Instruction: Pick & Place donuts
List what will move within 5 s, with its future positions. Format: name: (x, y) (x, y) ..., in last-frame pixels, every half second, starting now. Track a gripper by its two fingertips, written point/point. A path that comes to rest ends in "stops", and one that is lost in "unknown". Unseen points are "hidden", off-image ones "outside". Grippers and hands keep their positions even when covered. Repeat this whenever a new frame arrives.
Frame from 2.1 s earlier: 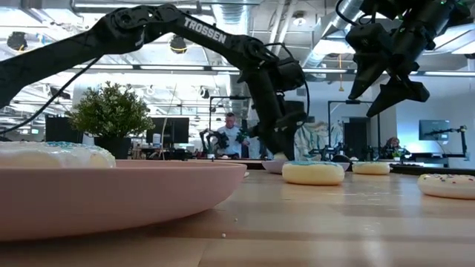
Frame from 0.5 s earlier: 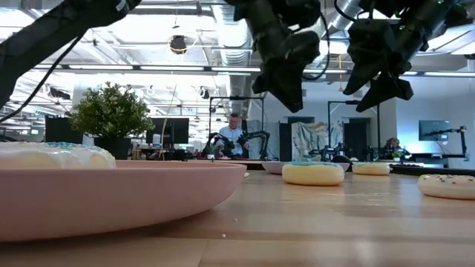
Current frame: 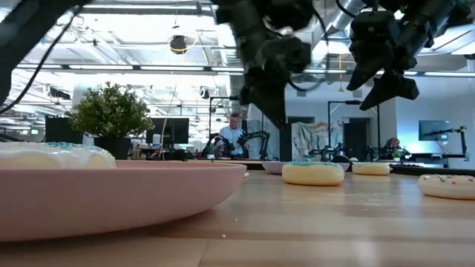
blue-iced donut: (313, 174) (313, 174) (313, 174) (313, 174) (311, 174) (310, 174) (310, 174) (310, 174) (312, 173) (294, 141) (263, 88)
robot's left gripper: (283, 127)/(283, 127) (198, 83)/(198, 83) (129, 73)/(129, 73) (121, 68)/(121, 68) (127, 71)/(127, 71) (131, 74)/(131, 74) stops
robot's right gripper: (349, 93)/(360, 109) (325, 78)/(337, 96) (302, 116)/(321, 124) (315, 160)/(339, 160) (313, 164)/(332, 165) (312, 151)/(328, 156) (309, 163)/(327, 170) (309, 172)/(325, 176) (314, 173)/(322, 176) (308, 157)/(316, 161) (264, 92)/(273, 102)

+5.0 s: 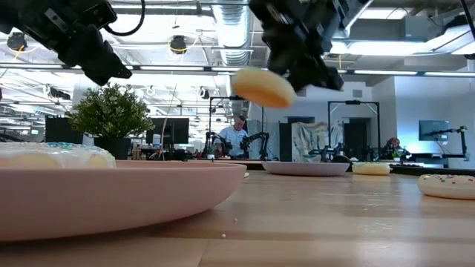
blue-iced donut: (263, 88) (217, 103) (172, 118) (154, 125) (156, 127) (156, 135) (149, 153) (140, 156) (142, 162) (149, 168) (150, 168)
white-iced donut with blue sprinkles: (50, 162) (50, 162) (50, 162) (50, 162) (50, 162) (45, 162) (31, 161) (24, 161) (29, 161) (35, 162) (36, 162)
robot's left gripper: (131, 73)/(131, 73) (104, 57)/(104, 57) (90, 66)/(90, 66) (89, 68)/(89, 68) (89, 68)/(89, 68) (88, 67)/(88, 67) (86, 66)/(86, 66) (85, 66)/(85, 66) (85, 66)/(85, 66) (85, 66)/(85, 66) (88, 53)/(88, 53)
robot's right gripper: (264, 92)/(273, 102) (184, 76)/(202, 89) (183, 133)/(206, 139) (169, 129)/(194, 138) (168, 129)/(192, 138) (188, 136)/(212, 142) (171, 164)/(189, 168) (153, 156)/(186, 165) (149, 151)/(193, 165) (168, 107)/(200, 119) (198, 22)/(204, 30)

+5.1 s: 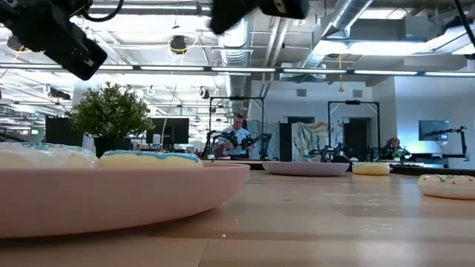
robot's left gripper: (88, 54)/(88, 54) (137, 25)/(137, 25) (97, 42)/(97, 42) (31, 91)/(34, 94) (8, 90)/(19, 94) outside outside outside outside outside outside
robot's right gripper: (220, 39)/(221, 40) (349, 66)/(349, 66) (433, 108)/(433, 108) (432, 105)/(432, 105) (431, 105)/(431, 105) (428, 101)/(428, 101) (424, 96)/(424, 96) (419, 95)/(419, 95) stops

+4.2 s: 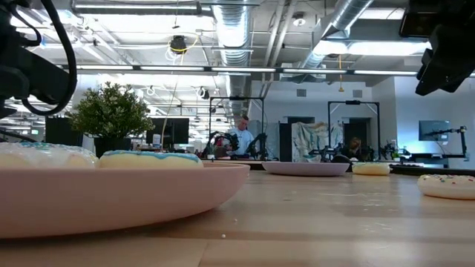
small white donut: hidden hidden hidden (38, 135) (141, 143) (243, 151) (306, 158) (309, 163) (303, 164) (301, 165) hidden
robot's left gripper: outside outside outside (34, 112)/(45, 120) (211, 90)/(223, 87) (293, 125)/(301, 126) (315, 149)/(324, 151) (306, 158)/(314, 160) (302, 161)/(310, 163) (301, 161)/(312, 163) (296, 133)/(308, 128)
robot's right gripper: (419, 95)/(419, 95) (419, 95)/(419, 95) (419, 95)/(419, 95) (419, 95)/(419, 95) (416, 90)/(416, 90) (407, 103)/(407, 104) (396, 107)/(396, 107) (393, 107)/(393, 107) (393, 109)/(393, 109) (393, 109)/(393, 109) (398, 106)/(398, 106)

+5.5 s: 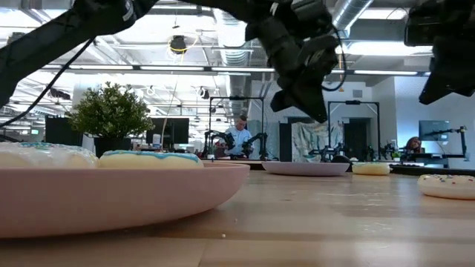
robot's left gripper: (325, 120)/(326, 120) (337, 133)/(337, 133) (256, 90)/(256, 89) (106, 68)/(106, 68) (62, 60)/(62, 59) (66, 61)/(66, 61) (68, 60)/(68, 60) stops
robot's right gripper: (423, 104)/(423, 104) (439, 121)/(439, 121) (432, 128)/(432, 128) (442, 102)/(442, 102) outside outside outside outside outside outside outside

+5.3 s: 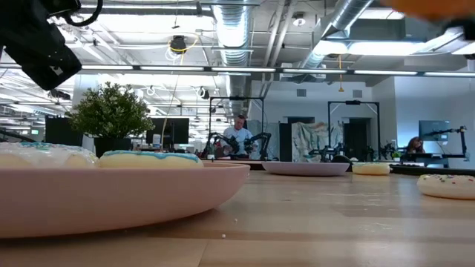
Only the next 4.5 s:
blue-iced donut with yellow sprinkles: (438, 1) (310, 46) (181, 90) (128, 118) (125, 134) (122, 151) (113, 150) (108, 149) (114, 150) (120, 152)
robot's left gripper: (69, 60)/(68, 60) (58, 62)/(58, 62) (52, 74)/(52, 74) (51, 76)/(51, 75) (50, 77)/(50, 76) (50, 77)/(50, 76) (50, 77)/(50, 76) (45, 76)/(45, 76) stops
robot's right gripper: outside/(423, 22) outside (113, 98)/(150, 115) (156, 145)/(197, 156) (152, 159)/(214, 172) (146, 157)/(209, 172) (149, 157)/(212, 172) (141, 154)/(202, 169) (145, 155)/(201, 168) (143, 147)/(200, 162)

